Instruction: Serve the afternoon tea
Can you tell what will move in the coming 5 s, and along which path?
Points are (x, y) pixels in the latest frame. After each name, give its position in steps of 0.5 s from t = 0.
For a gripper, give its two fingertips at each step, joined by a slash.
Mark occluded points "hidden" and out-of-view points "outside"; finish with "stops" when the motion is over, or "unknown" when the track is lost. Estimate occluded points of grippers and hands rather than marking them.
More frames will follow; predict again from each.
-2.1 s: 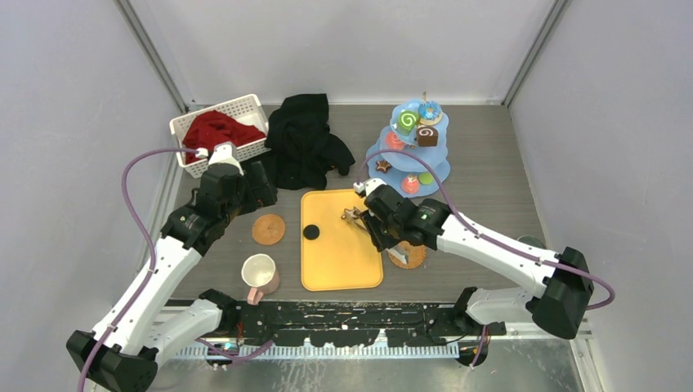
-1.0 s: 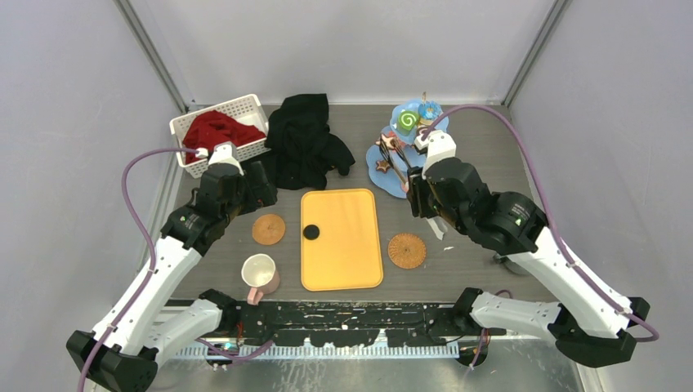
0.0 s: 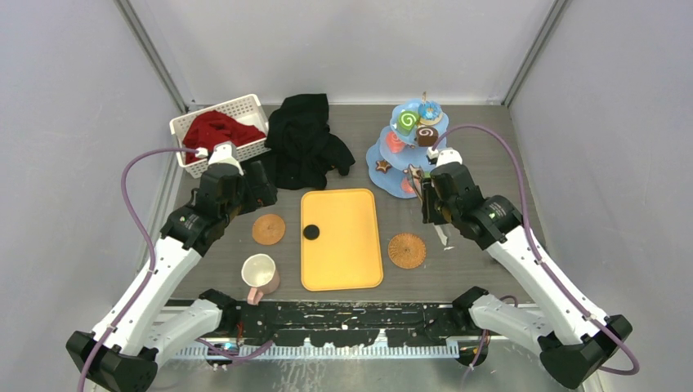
star-shaped cookie: (416, 172) (425, 159) (420, 155) stops
metal tongs: (431, 208) (437, 196) (432, 189) (432, 188) (448, 196) (482, 195) (481, 203) stops
robot's left gripper: (242, 197)/(274, 188) (243, 197)/(275, 188) (243, 197)/(275, 188) (243, 197)/(275, 189) (244, 196)/(276, 188) (246, 194)/(277, 186) (249, 194)/(281, 187) (247, 195)/(280, 189) (248, 188)/(281, 183) (237, 202)/(272, 199) (236, 241)/(274, 242)
robot's right gripper: (424, 209)/(436, 207) (432, 197)/(444, 196) (428, 189)/(440, 188) (427, 189)/(441, 189) (437, 195)/(448, 194) (478, 192)/(487, 196) (479, 204)/(485, 209) (473, 190)/(497, 210) (474, 149)/(501, 169) (411, 194)/(441, 203) (383, 227)/(414, 229)

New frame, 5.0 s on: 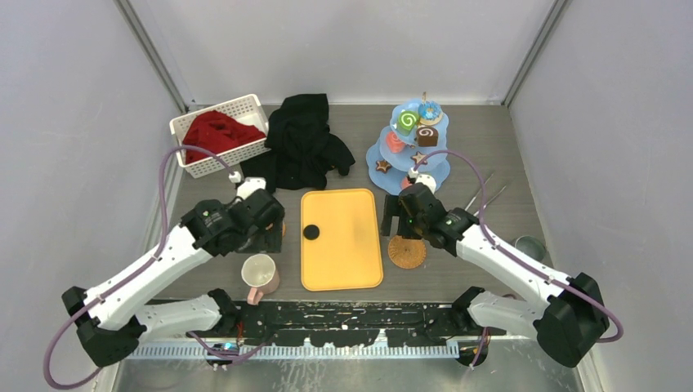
yellow tray: (341, 239) (341, 239) (341, 239) (341, 239) (341, 239) (340, 235) (335, 221) (330, 203) (327, 185) stops
round black cookie: (311, 232) (311, 232) (311, 232) (311, 232) (311, 232) (310, 229) (306, 217) (301, 200) (299, 182) stops
black cloth: (300, 147) (300, 147) (300, 147) (300, 147) (300, 147) (300, 147) (299, 145) (298, 140) (297, 132) stops
robot's left gripper: (236, 243)/(274, 243) (231, 281)/(266, 279) (235, 286)/(269, 283) (235, 284)/(269, 279) (240, 285)/(274, 278) (239, 283)/(272, 275) (235, 281)/(270, 273) (229, 277)/(263, 268) (228, 274)/(263, 266) (228, 271)/(264, 263) (211, 253)/(246, 239)
robot's right gripper: (383, 226)/(414, 229) (383, 221)/(414, 224) (374, 241)/(390, 239) (347, 283)/(360, 272) (344, 306)/(353, 297) (349, 296)/(357, 290) (348, 277)/(357, 272) (336, 251)/(344, 248) (332, 227)/(340, 225) (332, 230)/(350, 224) (288, 236)/(301, 228)

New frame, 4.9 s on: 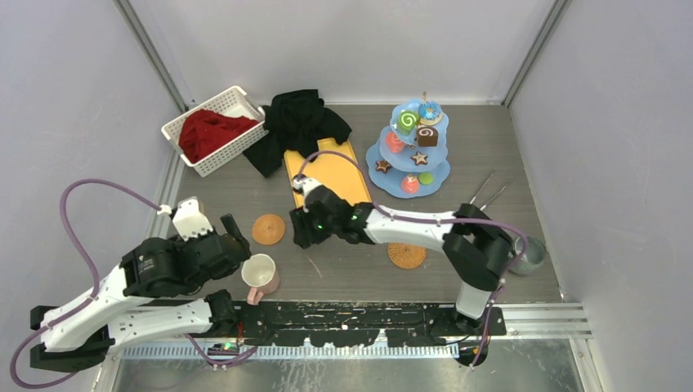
round woven coaster: (269, 228) (267, 229) (289, 242) (321, 259) (337, 263) stops
pink mug: (260, 275) (260, 275) (260, 275) (260, 275) (260, 275) (260, 275) (261, 275) (264, 275) (276, 263) (320, 249) (340, 251)
robot's left gripper: (212, 255)/(247, 242) (209, 246)/(244, 230) (206, 243)/(241, 227) (214, 242)/(251, 231) (222, 242)/(262, 237) (226, 280)/(264, 278) (236, 295)/(264, 295) (246, 301)/(265, 300) (259, 293)/(262, 293) (305, 266)/(309, 268) (327, 271)/(330, 272)
robot's right gripper: (296, 239)/(310, 231) (261, 235)/(273, 228) (286, 251)/(298, 244) (319, 269)/(331, 261) (340, 246)/(360, 235) (365, 209)/(392, 205) (369, 208)/(396, 204) (369, 209)/(396, 205) (370, 207)/(397, 204) (408, 182)/(439, 186) (431, 178)/(463, 186)

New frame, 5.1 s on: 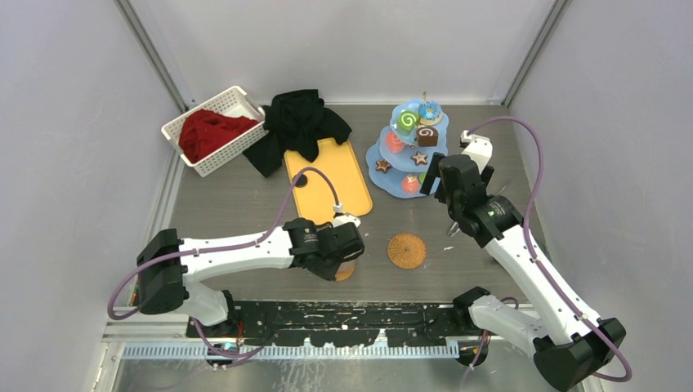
round woven coaster: (338, 264) (338, 264) (338, 264) (341, 259) (348, 248) stops
pink mug: (341, 253) (341, 253) (339, 255) (341, 253) hidden hidden hidden (344, 238) stops
robot's left gripper: (326, 271)/(329, 273) (324, 272)/(327, 274) (320, 275)/(323, 277) (322, 273)/(325, 275) (328, 263)/(331, 265) (322, 259)/(336, 268) (314, 244)/(344, 263) (319, 236)/(349, 258) stops
robot's right gripper: (431, 179)/(463, 187) (428, 182)/(460, 190) (425, 182)/(457, 190) (426, 183)/(457, 190) (427, 182)/(458, 190) (427, 182)/(459, 190) (460, 176)/(493, 193) (503, 209)/(527, 236) (495, 238)/(514, 266) (494, 240)/(508, 265) (503, 255)/(505, 259)

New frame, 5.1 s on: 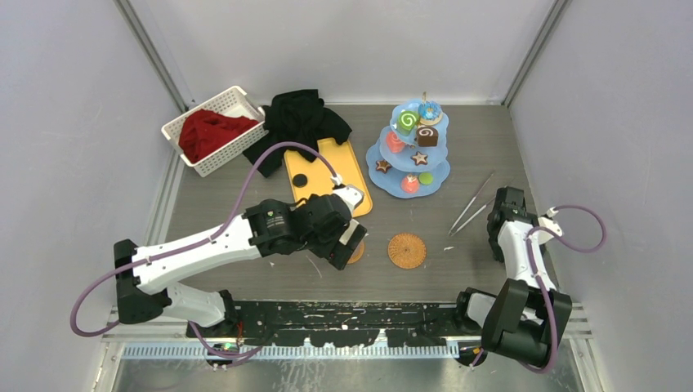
round woven coaster: (406, 250) (406, 250) (406, 250) (405, 250) (403, 250) (398, 248) (392, 246) (389, 248) (389, 249) (389, 248) hidden
dark grey mug: hidden hidden (435, 212) (426, 221) (414, 233) (402, 241) (394, 243) (393, 243) stops
robot's left gripper: (319, 234)/(349, 256) (296, 211)/(330, 226) (265, 203)/(302, 209) (264, 202)/(301, 206) (255, 201)/(293, 203) stops
robot's right gripper: (503, 254)/(505, 259) (501, 233)/(505, 239) (442, 217)/(448, 219) (414, 251)/(420, 251) (408, 257)/(414, 258) (399, 265)/(405, 265) (391, 264)/(397, 263) (393, 260)/(399, 259) (393, 259)/(399, 258) (391, 260)/(397, 259) (386, 260)/(400, 258)

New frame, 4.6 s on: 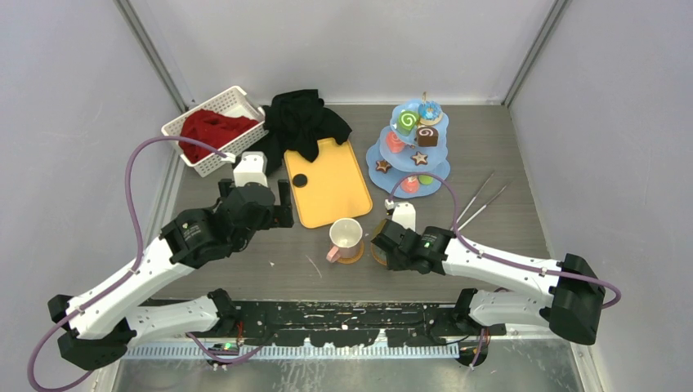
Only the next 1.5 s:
robot's right gripper: (391, 260)/(397, 259) (383, 256)/(402, 254) (428, 184)/(463, 195) (491, 150)/(522, 172)

